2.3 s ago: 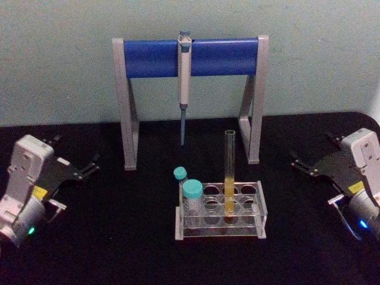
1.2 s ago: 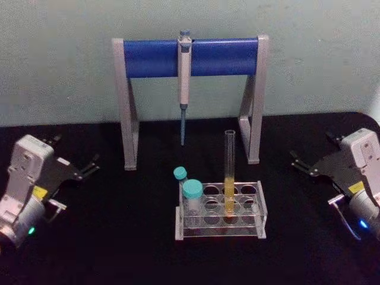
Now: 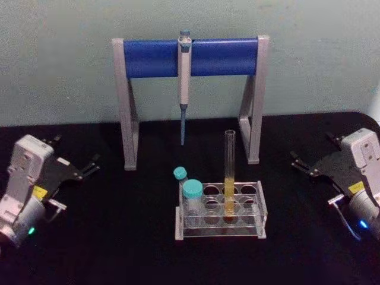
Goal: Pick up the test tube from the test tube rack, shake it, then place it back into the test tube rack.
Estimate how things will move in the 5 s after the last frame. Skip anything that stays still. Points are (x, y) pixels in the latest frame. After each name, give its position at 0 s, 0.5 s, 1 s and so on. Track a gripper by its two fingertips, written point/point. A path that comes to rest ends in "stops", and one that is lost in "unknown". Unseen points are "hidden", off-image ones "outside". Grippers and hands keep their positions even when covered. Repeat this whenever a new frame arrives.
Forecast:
robot's right gripper: (295, 152)/(329, 133) (293, 153)/(327, 134) (282, 164)/(315, 145) (263, 175)/(295, 155) (242, 179)/(272, 158) (228, 173)/(256, 155) (221, 164)/(249, 148) (214, 163)/(241, 146) (213, 163)/(240, 147) (217, 160)/(236, 148) (224, 156)/(231, 152)

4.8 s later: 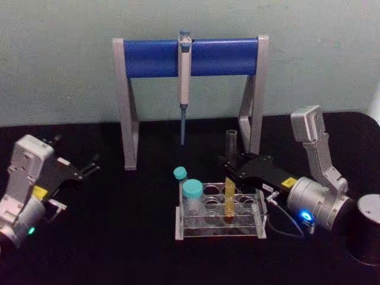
glass test tube with yellow liquid: (230, 174) (231, 174) (232, 173) (232, 173) (236, 163) (241, 148) (245, 147) (260, 148) (249, 165) (229, 150) (239, 144)
robot's right gripper: (221, 157)/(232, 151) (224, 156)/(231, 152) (224, 157)/(230, 152) (224, 157)/(231, 153) (228, 147)/(235, 142) (234, 132)/(241, 126) (234, 130)/(241, 125) (251, 131)/(259, 125) (241, 148)/(248, 142) (221, 135)/(228, 129) (230, 121)/(237, 116)

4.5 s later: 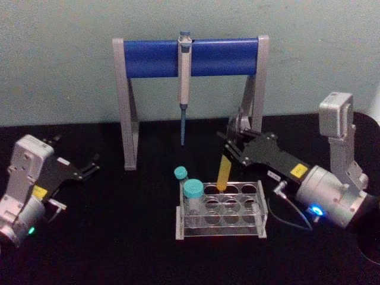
glass test tube with yellow liquid: (229, 150) (239, 144) (248, 139) (252, 149) (240, 157) (226, 153) (235, 134) (244, 136) (254, 142) (254, 154) (233, 159)
robot's right gripper: (221, 135)/(228, 129) (230, 121)/(237, 116) (239, 120)/(247, 115) (249, 130)/(257, 125) (231, 147)/(238, 141) (213, 137)/(220, 131) (227, 117)/(234, 112) (233, 119)/(241, 114) (245, 120)/(253, 115) (248, 139)/(255, 134) (222, 146)/(228, 140)

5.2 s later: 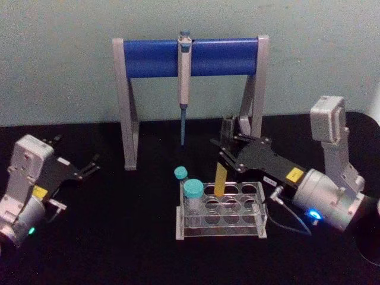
glass test tube with yellow liquid: (224, 156) (227, 137) (238, 135) (238, 135) (239, 137) (239, 146) (238, 154) (236, 160) (235, 165) (234, 173) (234, 176)
robot's right gripper: (215, 140)/(222, 134) (219, 121)/(226, 116) (230, 119)/(237, 114) (230, 118)/(237, 113) (231, 120)/(238, 115) (233, 131)/(240, 126) (230, 137)/(237, 131) (228, 142)/(235, 137) (227, 149)/(234, 144) (225, 158)/(232, 153) (225, 162)/(232, 157)

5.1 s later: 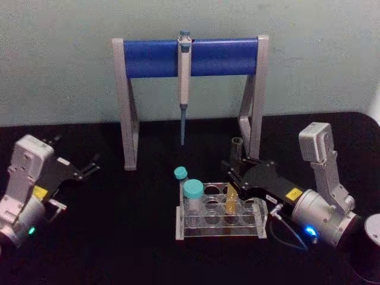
robot's right gripper: (226, 161)/(232, 156) (225, 161)/(232, 156) (218, 165)/(237, 151) (215, 169)/(242, 148) (231, 176)/(258, 154) (280, 162)/(312, 147) (279, 178)/(311, 166) (278, 182)/(310, 170) stops

